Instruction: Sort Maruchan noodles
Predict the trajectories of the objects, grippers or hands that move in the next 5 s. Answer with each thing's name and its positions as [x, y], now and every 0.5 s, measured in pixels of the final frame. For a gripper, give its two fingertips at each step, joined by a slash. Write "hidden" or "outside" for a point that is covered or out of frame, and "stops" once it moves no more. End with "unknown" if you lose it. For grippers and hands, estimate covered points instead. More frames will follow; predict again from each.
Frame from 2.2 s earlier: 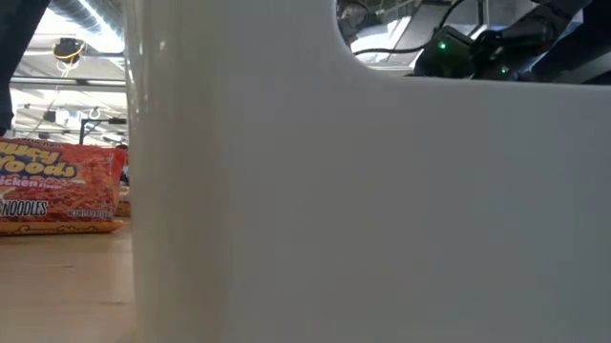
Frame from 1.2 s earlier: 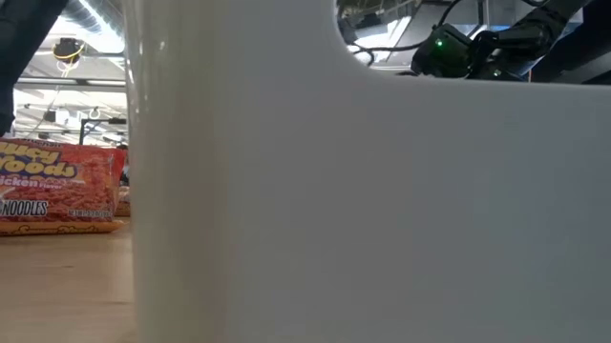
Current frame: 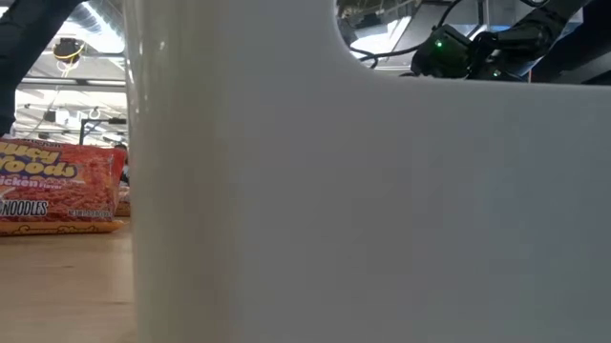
right gripper: outside outside outside outside outside outside [387, 119]/[420, 133] [374, 114]/[413, 131] [357, 109]/[402, 129] [344, 107]/[391, 129] [344, 107]/[391, 129]

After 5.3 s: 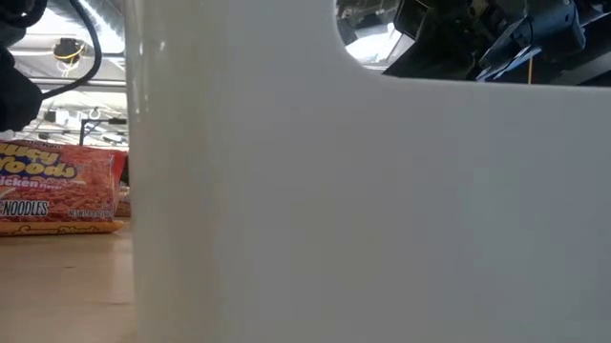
right gripper: [344, 107]/[391, 129] [344, 107]/[391, 129] [346, 107]/[391, 129] [346, 107]/[391, 129] [344, 103]/[390, 126] [355, 77]/[384, 95] [352, 73]/[371, 88] [342, 84]/[363, 98] outside outside outside

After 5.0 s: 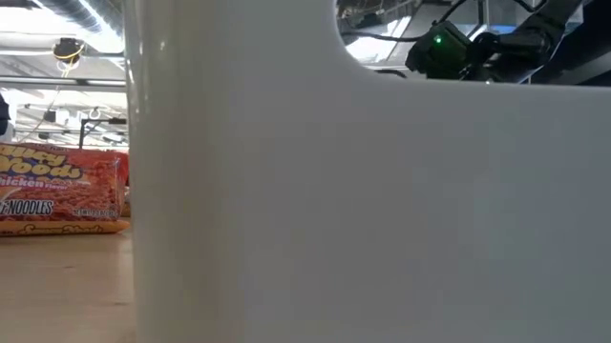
right gripper: outside outside [334, 98]/[351, 111] [320, 95]/[334, 109] outside outside outside outside outside outside outside

